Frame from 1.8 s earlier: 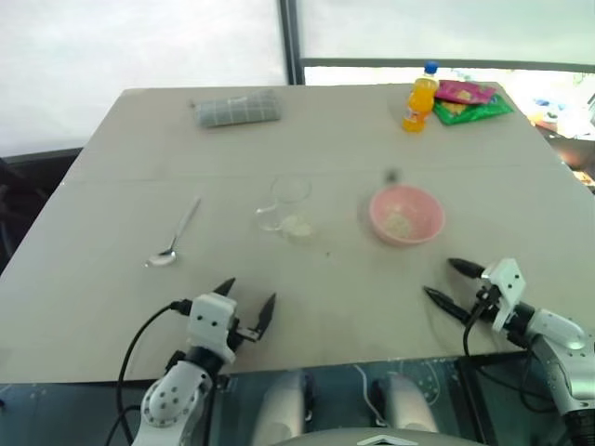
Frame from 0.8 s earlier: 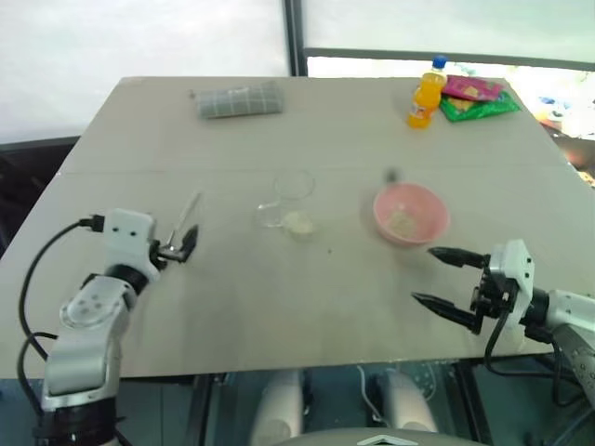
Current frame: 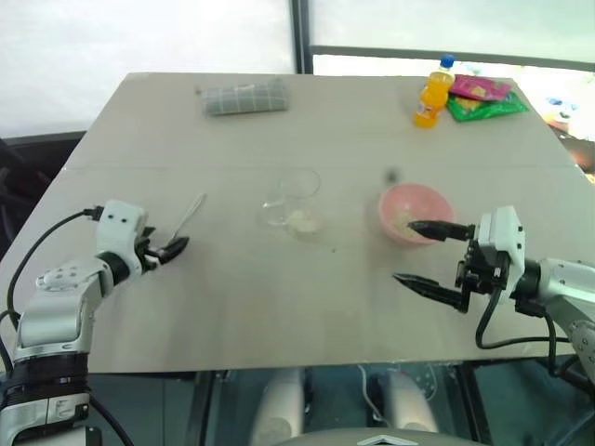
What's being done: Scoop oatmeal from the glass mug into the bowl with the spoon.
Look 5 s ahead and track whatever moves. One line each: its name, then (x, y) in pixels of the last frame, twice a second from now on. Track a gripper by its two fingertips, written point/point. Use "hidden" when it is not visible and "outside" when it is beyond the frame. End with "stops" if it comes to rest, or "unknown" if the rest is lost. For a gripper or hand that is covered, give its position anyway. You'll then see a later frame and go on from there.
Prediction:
metal spoon: (179, 231) (182, 217) (234, 96) (296, 113) (349, 121) (395, 96) (421, 99) (434, 120) (439, 125) (443, 125) (437, 129)
glass mug: (298, 202) (296, 200) (294, 201) (290, 201) (288, 201) (286, 201) (285, 201) (285, 201) (285, 207) (280, 216) (286, 208)
pink bowl: (416, 214) (414, 213) (412, 212) (409, 211) (407, 210) stops
left gripper: (154, 228)/(189, 238) (180, 221)/(186, 223) (228, 107)/(234, 111) (291, 116)/(296, 120) (279, 121)/(293, 130) (217, 100)/(244, 115) (208, 131)/(237, 145) (235, 196)/(258, 205) (249, 194)/(261, 200) (256, 190)/(261, 194) (258, 189)/(263, 193)
right gripper: (392, 275)/(407, 225) (389, 265)/(404, 217) (357, 140)/(387, 122) (335, 79)/(355, 77) (369, 53)/(381, 57) (437, 36)/(449, 42) (472, 48)/(482, 54) (484, 79)/(491, 84) (488, 84)/(495, 89) (492, 83)/(499, 87) (485, 87)/(493, 91)

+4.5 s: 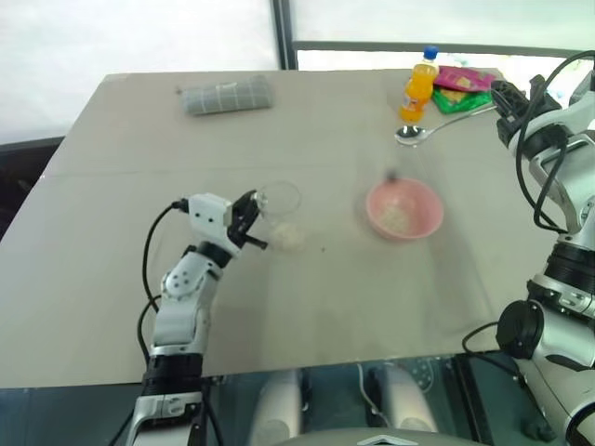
metal spoon: (443, 125) (437, 129) (397, 115) (366, 118) (355, 165) (370, 173) (375, 168) (383, 164) (389, 160) (402, 159) (422, 157)
glass mug: (280, 216) (286, 208) (307, 191) (328, 176) (339, 173) (352, 177) (352, 177) (355, 176) (358, 177) stops
pink bowl: (404, 209) (404, 209) (406, 209) (408, 209) (408, 209) (408, 209) (408, 209) (409, 209) (412, 209) (415, 210) (416, 210)
left gripper: (256, 190)/(261, 194) (258, 189)/(263, 193) (280, 165)/(285, 170) (303, 145)/(308, 149) (319, 140)/(323, 145) (329, 147)/(333, 151) (330, 145)/(333, 150) (334, 144)/(337, 149) (337, 146)/(340, 150) (340, 148)/(343, 153) (343, 149)/(345, 154)
right gripper: (492, 83)/(499, 87) (485, 87)/(493, 91) (436, 56)/(445, 60) (387, 53)/(397, 55) (343, 128)/(351, 125) (379, 125)/(388, 126) (388, 124)/(396, 126) (398, 119)/(406, 122) (409, 116)/(418, 119) (434, 122)/(442, 125) (465, 125)/(472, 127)

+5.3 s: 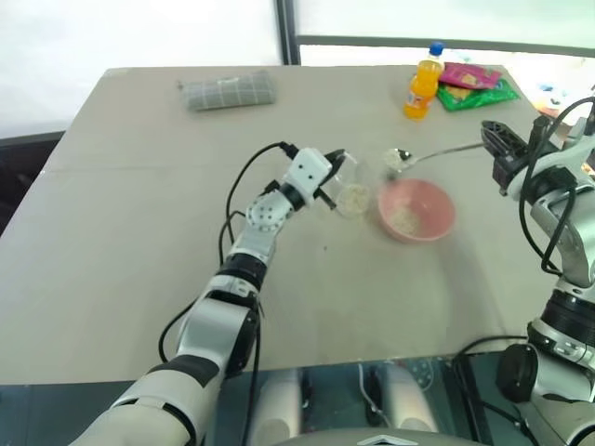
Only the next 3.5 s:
metal spoon: (434, 154) (458, 168) (444, 179) (411, 157) (377, 121) (348, 170) (346, 175) (344, 177)
glass mug: (359, 180) (355, 180) (345, 178) (338, 177) (332, 177) (334, 178) (333, 182) (332, 184)
left gripper: (344, 150)/(346, 154) (337, 150)/(341, 154) (323, 148)/(327, 152) (313, 149)/(318, 153) (305, 151)/(310, 155) (304, 156)/(309, 161) (301, 161)/(313, 167) (297, 163)/(313, 171)
right gripper: (482, 124)/(489, 126) (508, 138)/(516, 140) (466, 140)/(475, 140) (421, 108)/(430, 107) (394, 61)/(403, 61) (348, 115)/(366, 113) (368, 89)/(407, 83) (380, 85)/(416, 80)

